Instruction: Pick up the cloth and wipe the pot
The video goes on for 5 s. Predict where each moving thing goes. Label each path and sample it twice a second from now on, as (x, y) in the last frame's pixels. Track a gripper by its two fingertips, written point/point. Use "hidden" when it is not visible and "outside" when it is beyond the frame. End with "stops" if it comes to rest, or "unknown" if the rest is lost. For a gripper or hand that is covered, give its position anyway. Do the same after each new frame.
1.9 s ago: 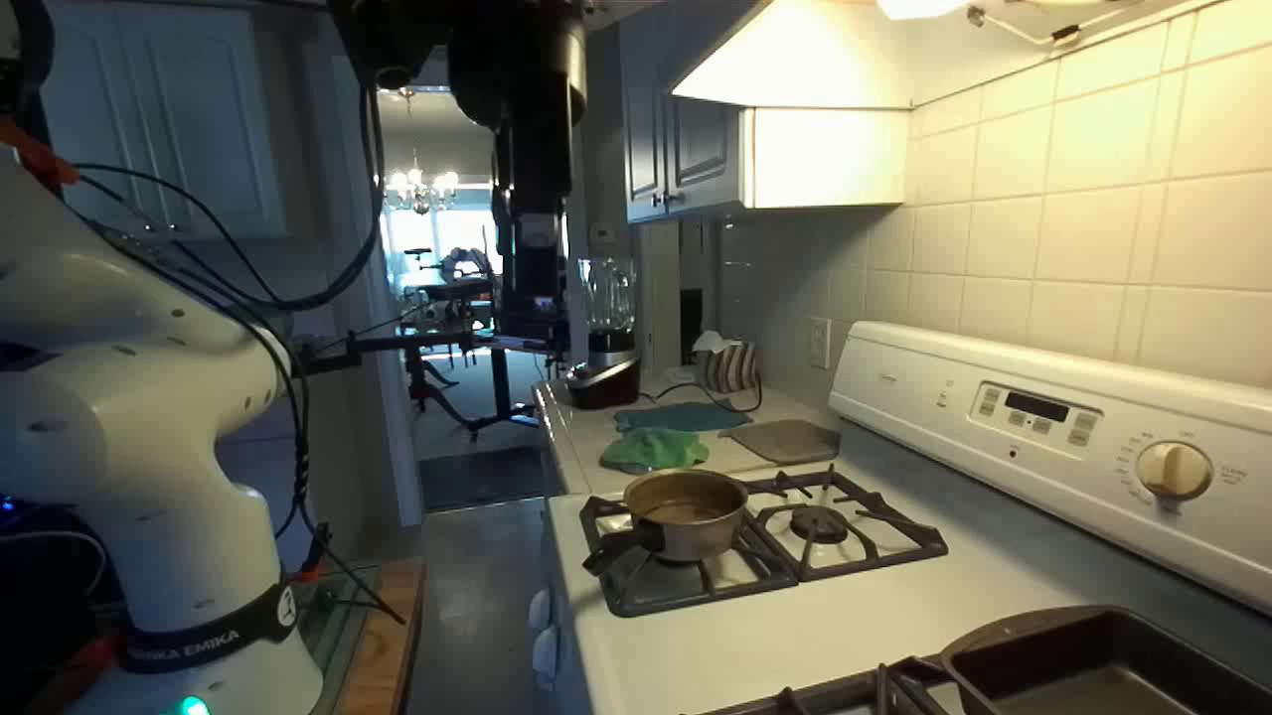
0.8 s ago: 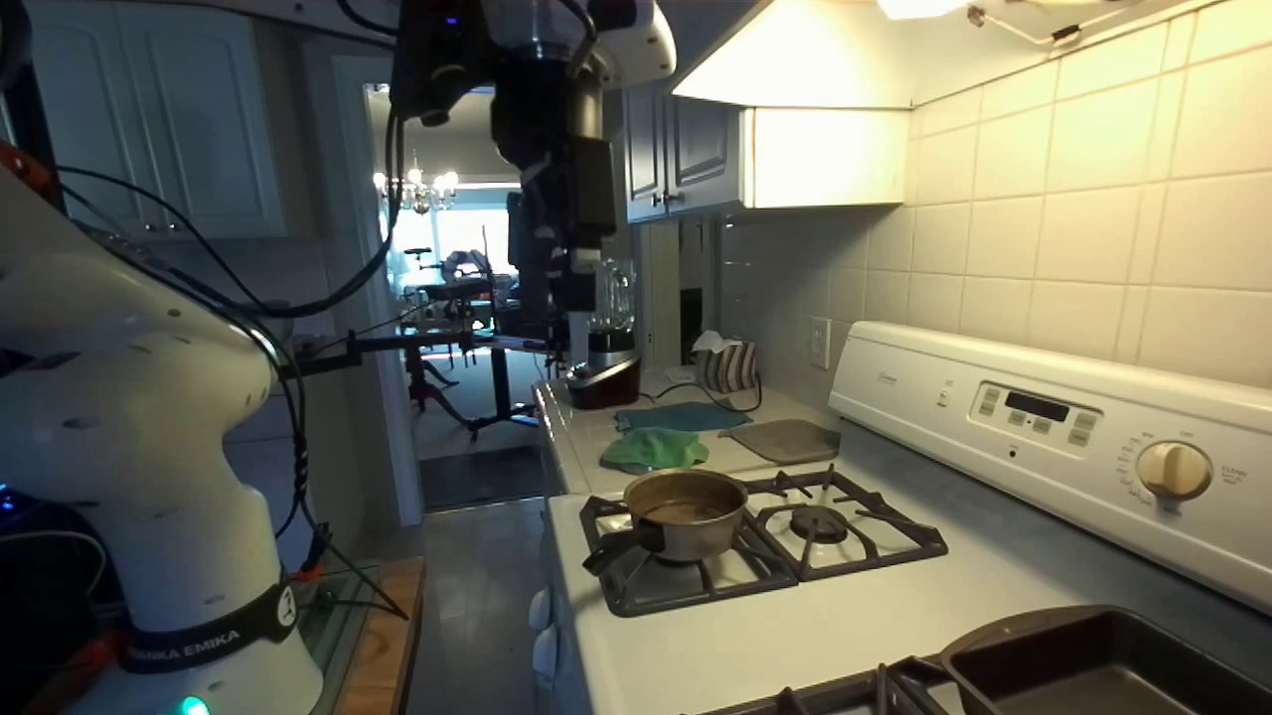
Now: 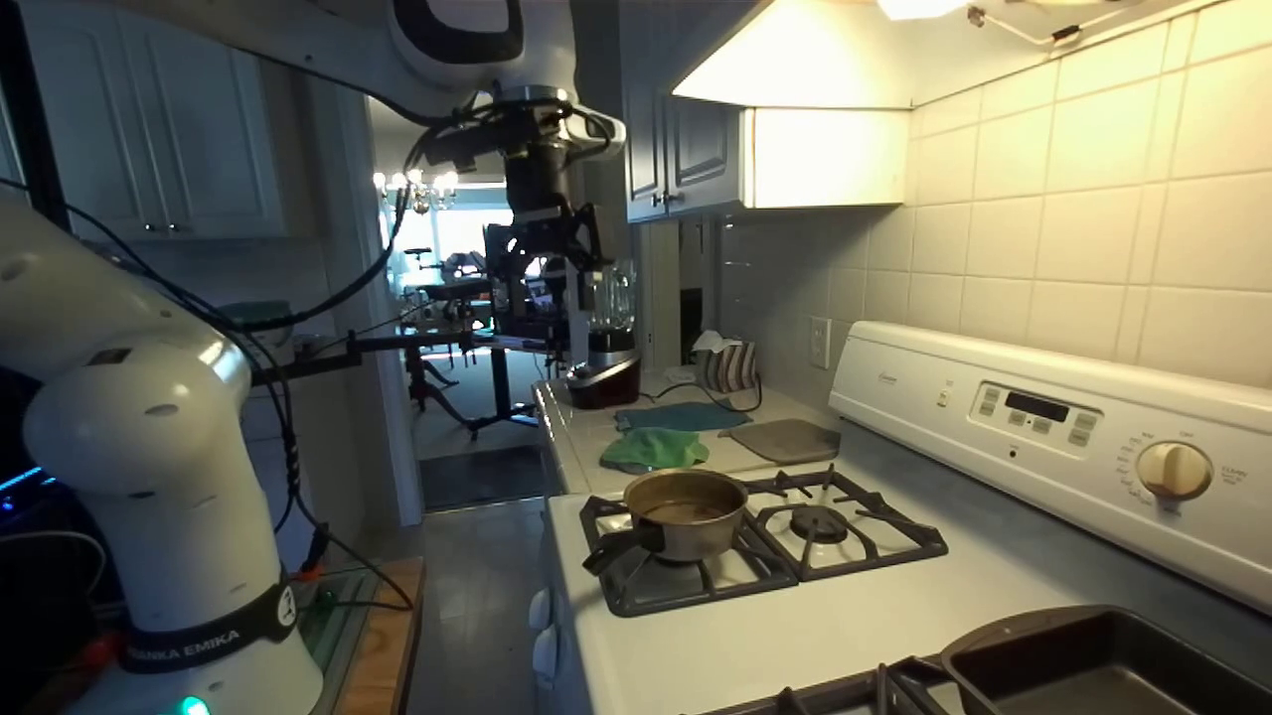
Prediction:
gripper: (588, 309)/(524, 316) (593, 322)/(530, 328) (595, 324)/(533, 330) (588, 332)/(544, 335) (600, 337)/(559, 340) (616, 350)/(575, 351) (617, 363)/(577, 361) (627, 374)/(586, 372) (631, 377)/(592, 373) (649, 392)/(615, 383) (647, 414)/(611, 406)

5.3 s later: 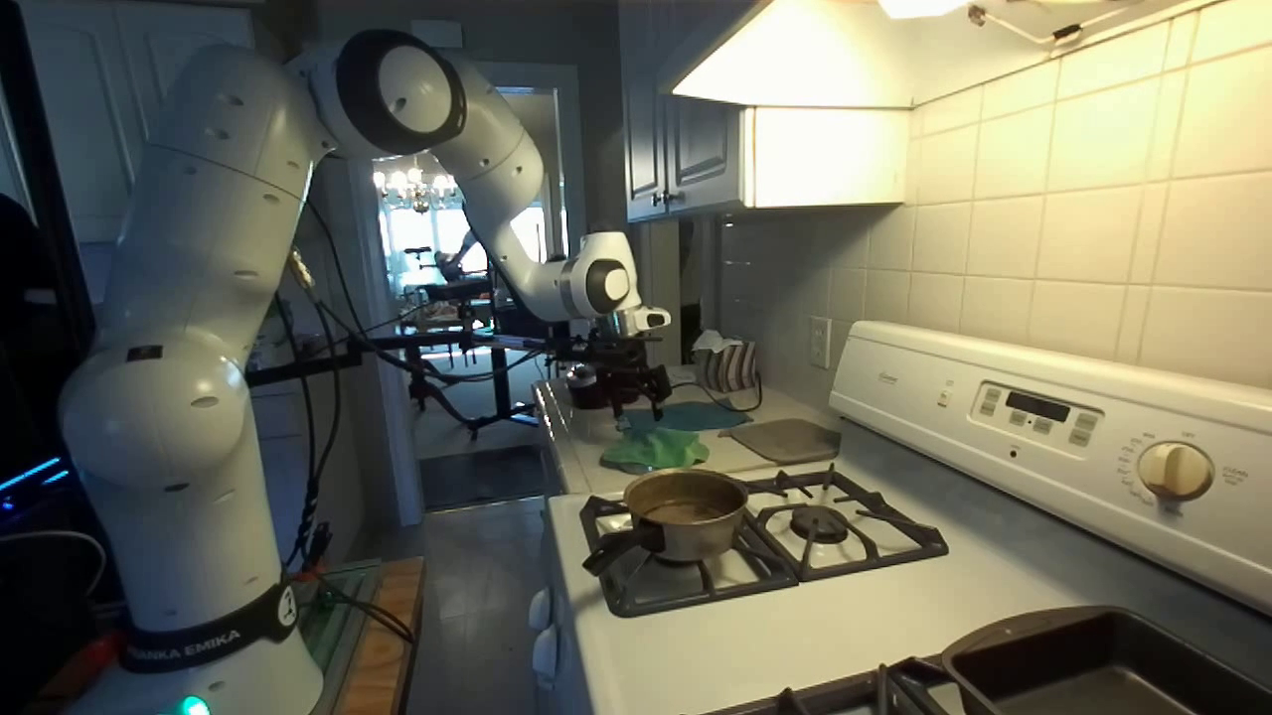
gripper: (658, 419)/(622, 415) (676, 416)/(640, 417) (672, 426)/(654, 426) (666, 425)/(666, 425) (679, 422)/(666, 422) (694, 426)/(668, 423) (688, 433)/(674, 430) (688, 432)/(678, 429) (700, 428)/(682, 419) (697, 450)/(683, 440) (693, 446)/(689, 443)

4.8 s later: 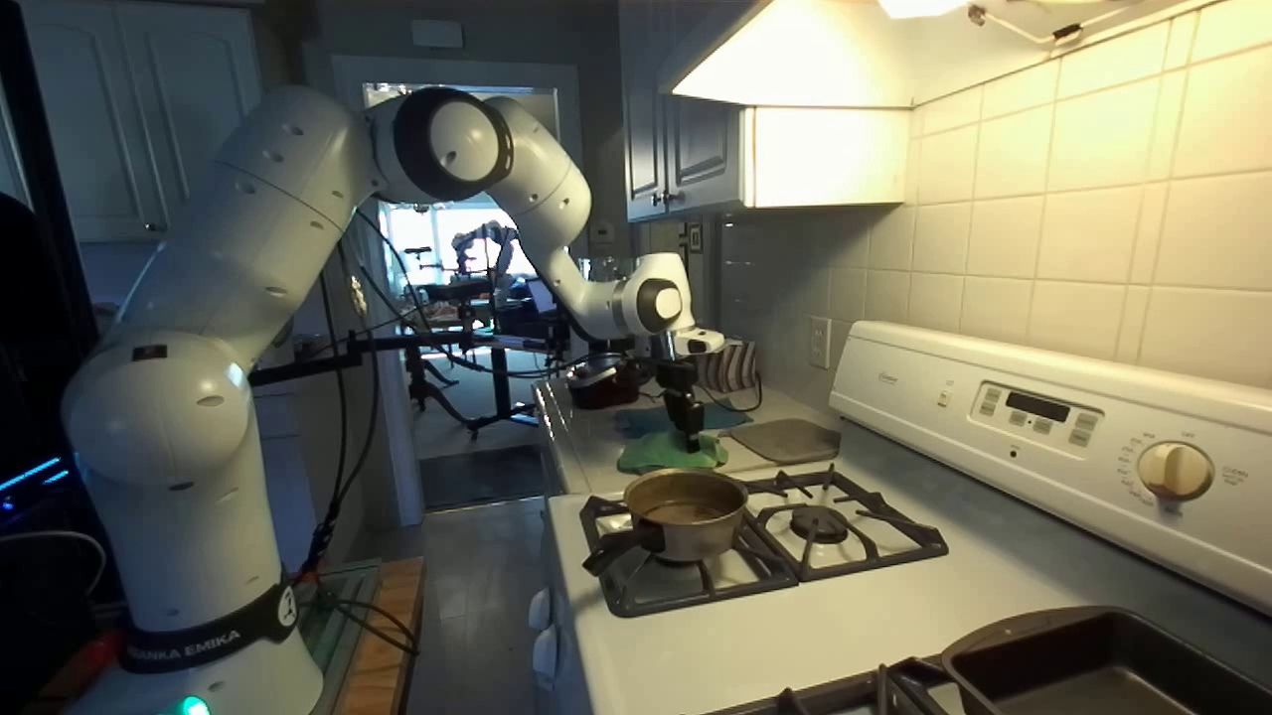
green and white cloth: (672, 453) (667, 442) (672, 424) (687, 406) (696, 398) (696, 416) (696, 434) (681, 453) (669, 452) (656, 451) (654, 461)
gripper: (696, 450)/(687, 444) (687, 431)/(686, 431) (684, 409)/(683, 408) (695, 383)/(694, 383) (703, 369)/(702, 369) (712, 386)/(711, 386) (705, 411)/(704, 411) (683, 435)/(682, 435) (672, 433)/(671, 434) (654, 426)/(653, 426) (660, 434)/(659, 435)

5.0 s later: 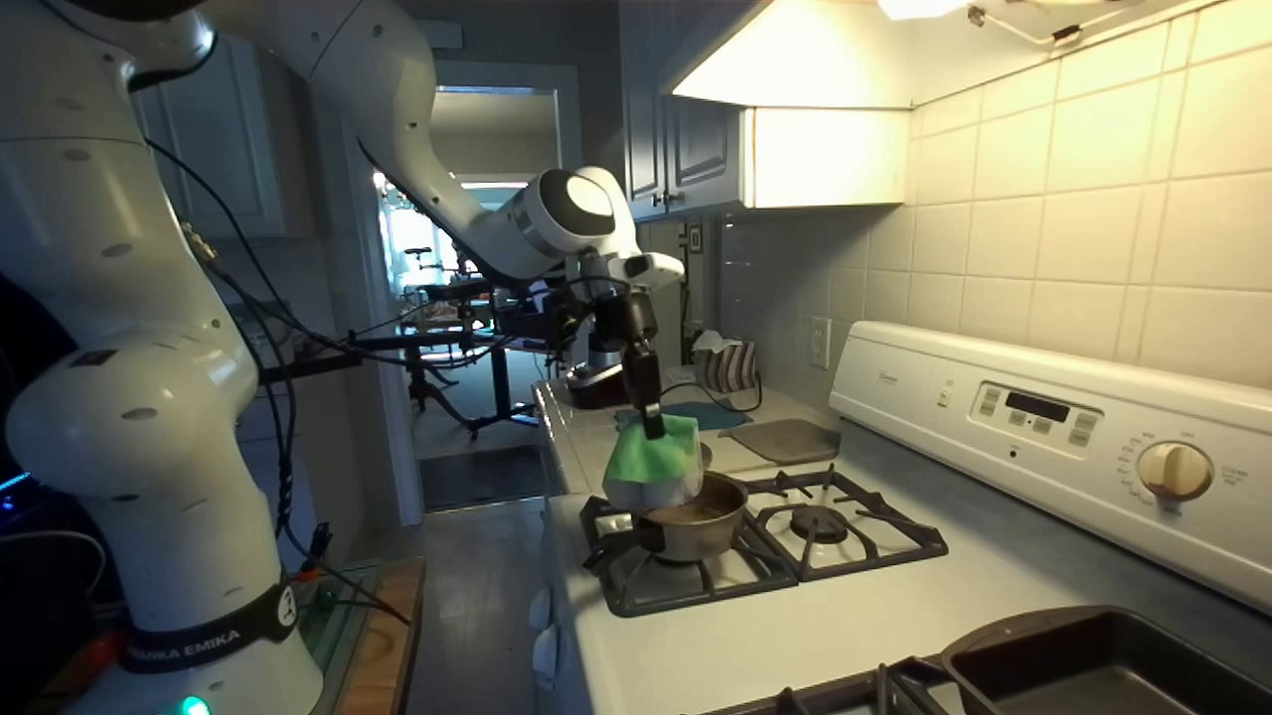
green and white cloth: (654, 461) (663, 473) (676, 475) (699, 470) (716, 456) (721, 453) (702, 442) (680, 439) (658, 440) (637, 441) (626, 446)
gripper: (660, 434)/(659, 435) (669, 448)/(669, 448) (688, 451)/(688, 451) (707, 445)/(708, 444) (725, 429)/(725, 428) (727, 427)/(727, 426) (705, 413)/(704, 412) (680, 421)/(679, 421) (667, 420)/(666, 419) (649, 412)/(648, 412) (639, 421)/(639, 421)

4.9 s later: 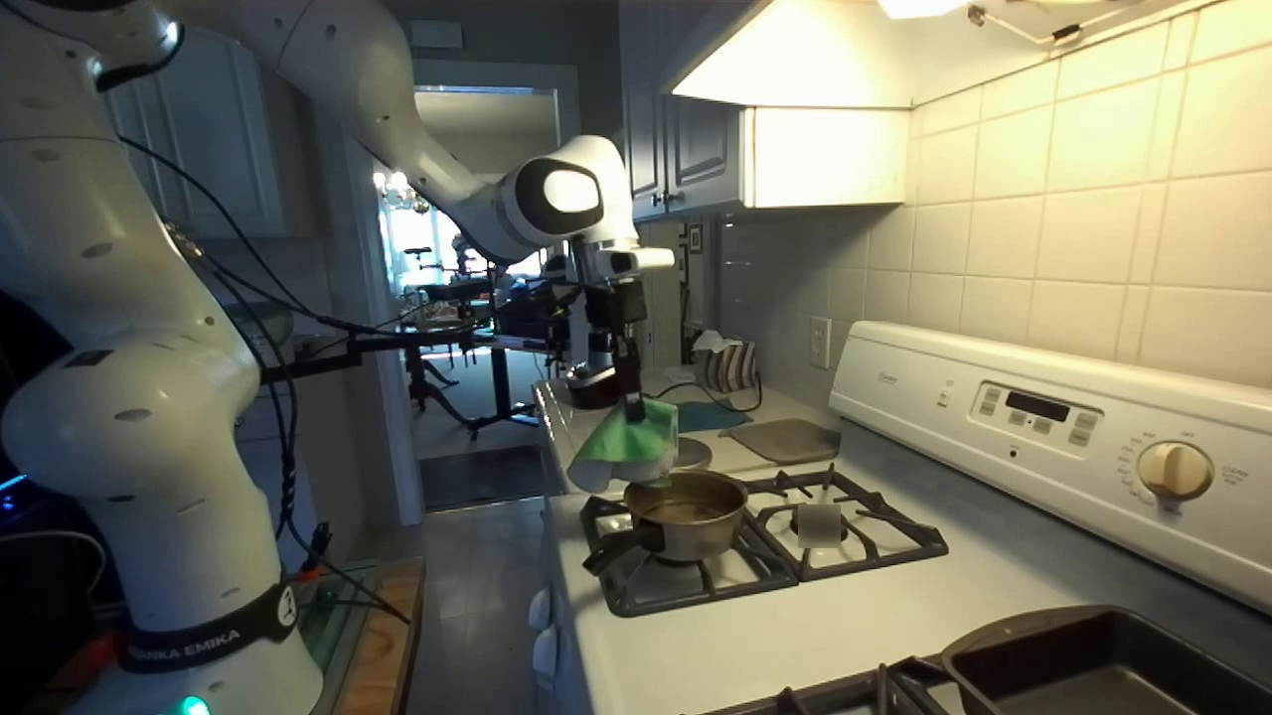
green and white cloth: (626, 443) (628, 465) (637, 477) (664, 472) (688, 466) (706, 461) (695, 442) (660, 445) (629, 457) (609, 469) (610, 476)
gripper: (640, 418)/(640, 418) (640, 442)/(641, 441) (649, 453)/(651, 452) (678, 448)/(680, 447) (701, 439)/(702, 437) (715, 433)/(715, 432) (706, 416)/(706, 414) (667, 418)/(667, 417) (630, 431)/(630, 430) (605, 443)/(605, 442) (612, 449)/(612, 448)

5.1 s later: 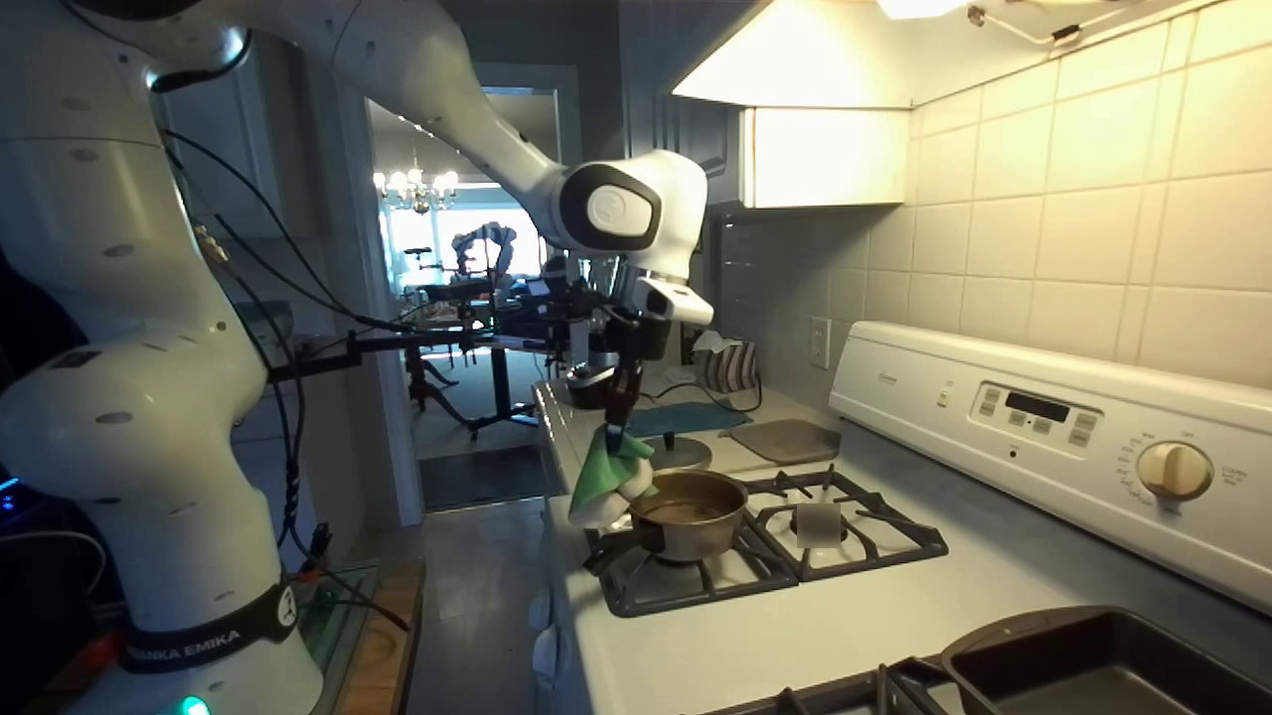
green and white cloth: (610, 477) (619, 473) (648, 462) (670, 424) (653, 394) (637, 386) (621, 390) (601, 399) (591, 411) (592, 420) (596, 426)
gripper: (613, 450)/(613, 449) (632, 448)/(633, 447) (661, 440)/(662, 439) (687, 402)/(687, 401) (661, 365)/(661, 364) (641, 359)/(640, 359) (624, 368)/(623, 367) (609, 375)/(607, 375) (599, 388)/(597, 388) (601, 394)/(599, 393) (608, 397)/(598, 394)

